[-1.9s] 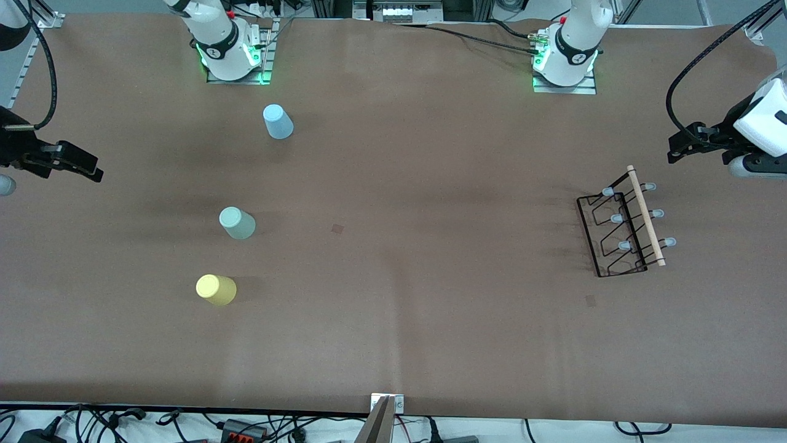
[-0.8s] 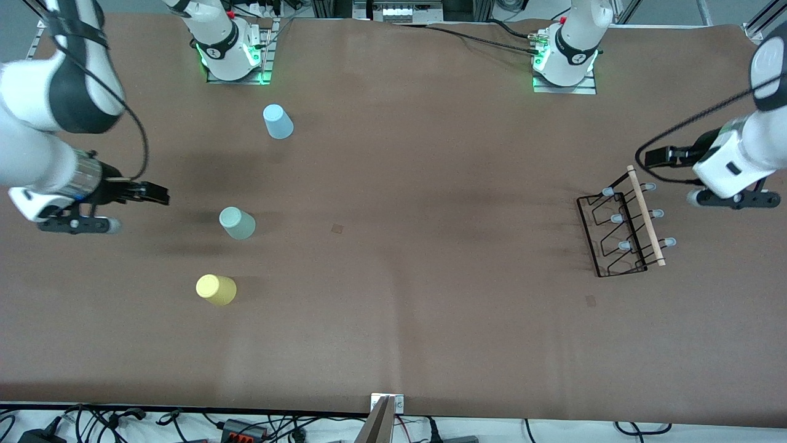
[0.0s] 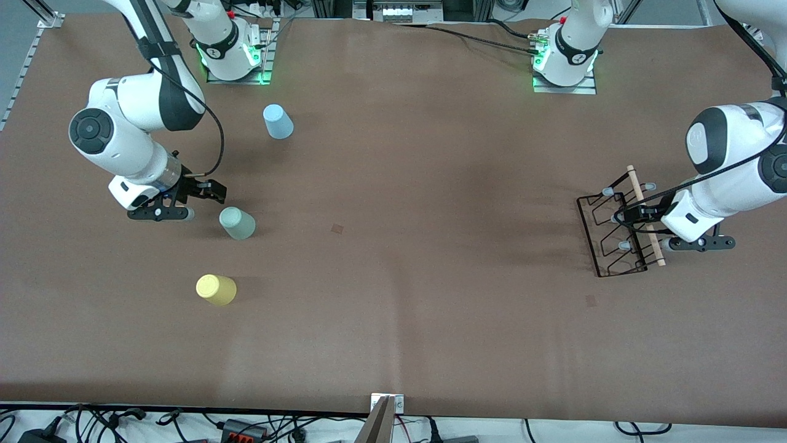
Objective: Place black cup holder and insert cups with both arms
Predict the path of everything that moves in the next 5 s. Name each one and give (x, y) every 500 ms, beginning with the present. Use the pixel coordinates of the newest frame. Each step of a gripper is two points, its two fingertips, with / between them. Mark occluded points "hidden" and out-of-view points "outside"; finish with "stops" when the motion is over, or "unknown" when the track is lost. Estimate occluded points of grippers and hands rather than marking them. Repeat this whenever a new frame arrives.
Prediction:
black wire cup holder with wooden handle: (623, 225) (623, 225) (623, 225) (605, 219) (509, 203) (434, 200) (403, 202) stops
pale green cup: (237, 223) (237, 223) (237, 223) (237, 223) (237, 224) (237, 225) (230, 225) (231, 218) (243, 207) (283, 179) (365, 137)
robot's left gripper: (626, 220)/(662, 219) (629, 216)/(644, 215) (635, 215)/(641, 215) (632, 206)/(638, 206) (518, 177)/(525, 179) (422, 180)/(428, 182) (399, 188)/(405, 189) (398, 189)/(405, 190) (388, 189)/(418, 193) (500, 200)/(543, 206) (618, 189)/(666, 197)
robot's right gripper: (186, 201)/(221, 201) (198, 208)/(231, 210) (213, 216)/(244, 219) (215, 211)/(247, 214) (216, 215)/(247, 218) (221, 218)/(245, 220) (218, 222)/(240, 224) (211, 212)/(235, 213) (214, 211)/(238, 212) (267, 171)/(291, 176) (355, 121)/(378, 128)

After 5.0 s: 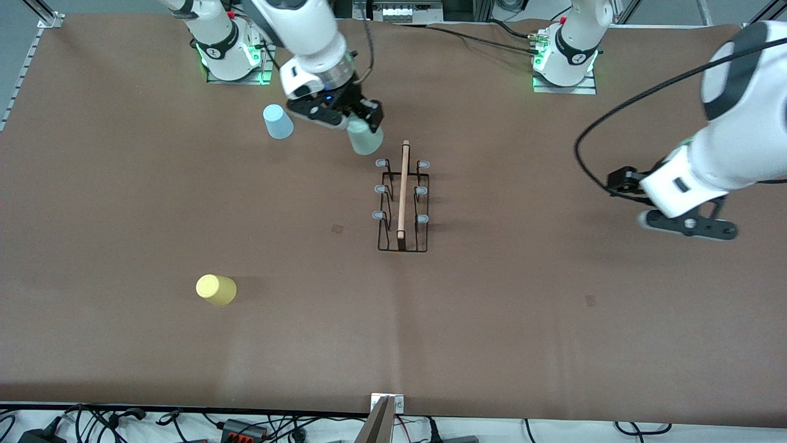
pale green cup: (364, 135) (378, 148) (380, 155) (382, 163) (384, 170) stops
robot's left gripper: (611, 190)/(659, 197) (658, 183)/(707, 185) (647, 164)/(697, 167) stops
robot's right gripper: (350, 123)/(373, 130) (366, 133)/(387, 141) (371, 140)/(392, 148) (362, 144)/(392, 155) (280, 178)/(316, 186) (184, 228)/(221, 225) (166, 271)/(202, 262) (177, 293)/(212, 283) (191, 297)/(225, 286) stops

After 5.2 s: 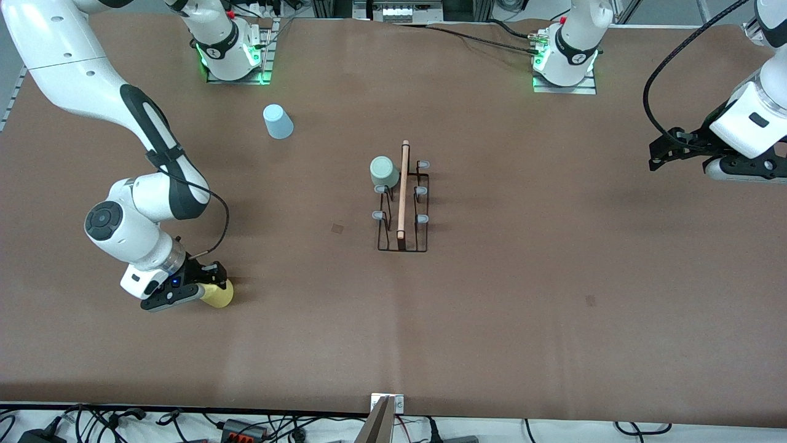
yellow cup: (214, 290) (214, 290) (293, 244) (352, 213) (372, 214) (377, 224) (380, 222) stops
robot's right gripper: (199, 295)/(223, 287) (196, 294)/(221, 286) (268, 240)/(295, 239) (343, 200)/(369, 203) (355, 209)/(381, 213) (361, 218)/(386, 222) (366, 214)/(393, 217) (342, 218)/(379, 224) (176, 207)/(220, 216) (55, 174)/(104, 185) (26, 158)/(73, 165)

